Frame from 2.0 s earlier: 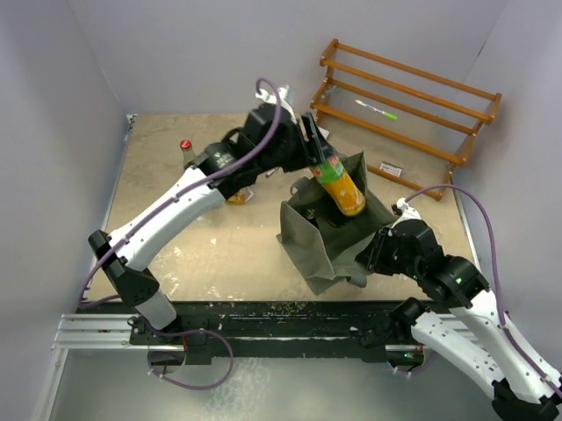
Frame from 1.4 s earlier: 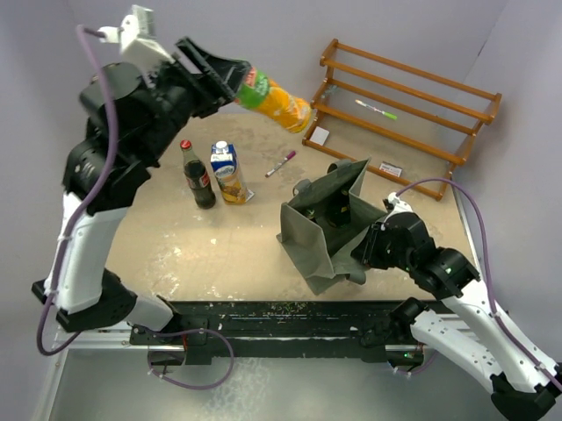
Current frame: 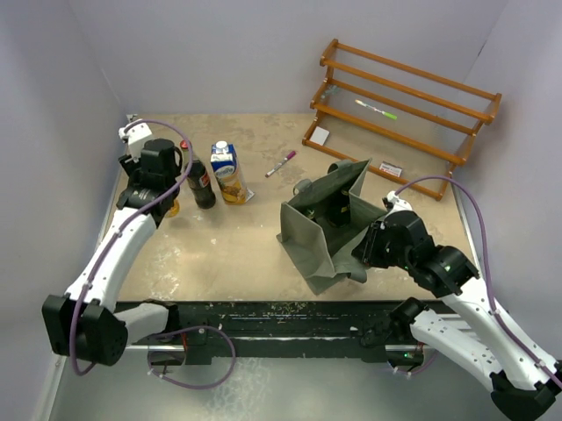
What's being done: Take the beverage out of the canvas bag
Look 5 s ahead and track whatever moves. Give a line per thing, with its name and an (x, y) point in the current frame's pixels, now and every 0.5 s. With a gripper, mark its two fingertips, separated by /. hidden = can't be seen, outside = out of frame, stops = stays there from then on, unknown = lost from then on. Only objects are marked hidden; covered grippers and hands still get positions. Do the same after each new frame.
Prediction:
robot's left gripper: (140, 173)/(160, 163) (149, 166)/(168, 156) (154, 171)/(172, 162) (147, 176)/(170, 165) (138, 161)/(165, 140) (263, 153)/(292, 150) (342, 187)/(373, 205) (340, 212)/(363, 224) (337, 200)/(360, 207) (336, 191)/(358, 199) (343, 189)/(352, 193)
robot's right gripper: (353, 251)/(359, 252) (356, 251)/(361, 252) (354, 251)/(360, 252) (355, 251)/(360, 252) (354, 252)/(359, 252) (361, 255)/(366, 256) (365, 257)/(369, 258) stops

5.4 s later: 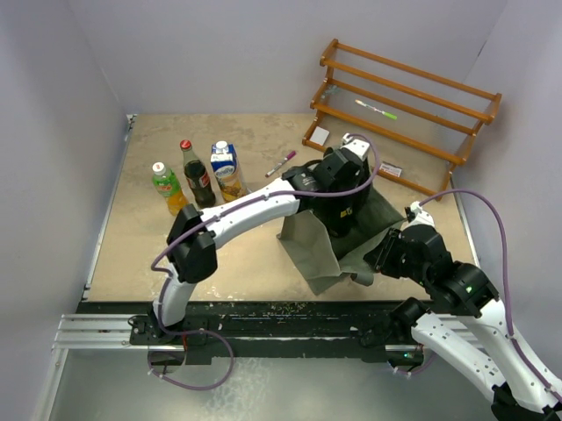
green glass bottle: (342, 211) (322, 179) (299, 143) (262, 116) (238, 163) (218, 201) (199, 211) (197, 213) (199, 219) stops
robot's left gripper: (342, 191)/(350, 195) (327, 156)/(337, 156) (293, 120)/(301, 115) (229, 90)/(236, 83) (206, 117)/(214, 112) (200, 204)/(208, 199) (177, 200)/(186, 196) (183, 191)/(192, 189) (177, 198)/(201, 192) (176, 188)/(206, 176) (232, 157)/(256, 155)
robot's right gripper: (366, 256)/(370, 257) (366, 256)/(370, 257) (364, 255)/(369, 257) (362, 255)/(367, 257) (361, 255)/(365, 256) (358, 256)/(363, 257) (358, 256)/(363, 257) (358, 255)/(363, 257) (358, 255)/(363, 257) (355, 261)/(361, 262) (342, 270)/(348, 271)

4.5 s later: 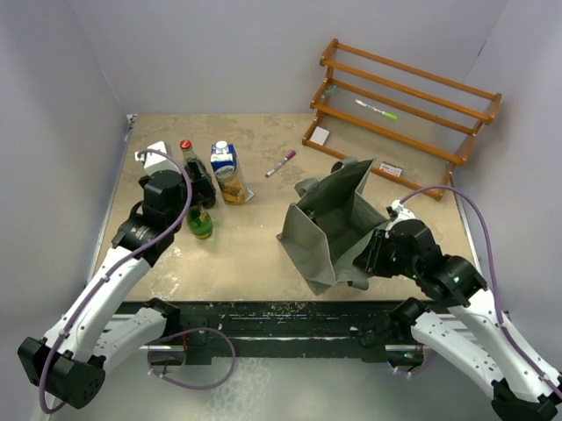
olive green canvas bag: (331, 227) (329, 232) (339, 236) (339, 238) (338, 239) (335, 234) (333, 230) stops
robot's left gripper: (177, 186)/(207, 175) (239, 158)/(262, 157) (308, 178)/(330, 194) (321, 183)/(341, 203) (352, 215)/(367, 237) (342, 206)/(365, 228) (347, 206)/(359, 214) (345, 219)/(353, 223) (326, 233)/(333, 237) (300, 227)/(317, 231) (300, 220)/(323, 226)
robot's right gripper: (354, 261)/(360, 262) (343, 270)/(349, 271) (365, 273)/(366, 274) (361, 277)/(364, 279) (359, 275)/(363, 277) (353, 269)/(361, 270) (348, 262)/(359, 262) stops

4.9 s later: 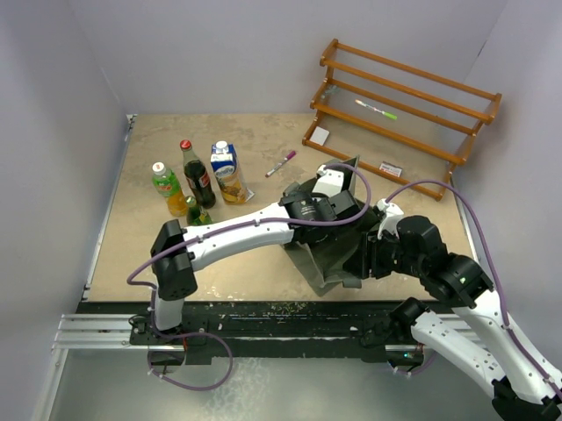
green glass bottle: hidden hidden hidden (314, 228) (320, 220) (315, 202) (266, 210) (212, 225) (247, 224) (240, 205) (233, 210)
robot's left gripper: (301, 221)/(324, 226) (303, 213)/(322, 217) (310, 212)/(319, 214) (315, 211)/(324, 213) (315, 195)/(325, 195) (298, 172)/(308, 169) (237, 148)/(246, 142) (184, 176)/(194, 171) (237, 198)/(247, 197) (232, 184)/(241, 183) (227, 188)/(236, 187)
robot's right gripper: (344, 264)/(355, 261) (344, 263)/(355, 260) (344, 263)/(355, 260) (345, 263)/(356, 260) (349, 259)/(360, 257) (350, 257)/(361, 255) (348, 256)/(360, 255) (353, 249)/(366, 249) (362, 244)/(375, 246) (372, 236)/(397, 241) (377, 221)/(408, 229)

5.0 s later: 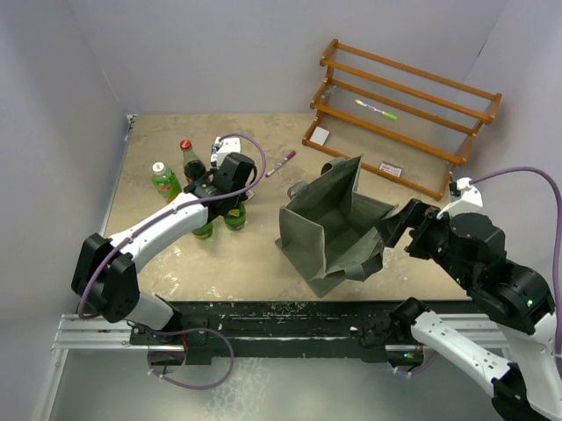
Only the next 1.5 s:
robot's left gripper: (227, 188)/(236, 187) (214, 181)/(246, 178) (183, 129)/(220, 125) (101, 105)/(148, 99)
robot's right gripper: (377, 220)/(408, 228) (380, 203)/(414, 210) (406, 181)/(443, 186) (459, 159)/(505, 170)

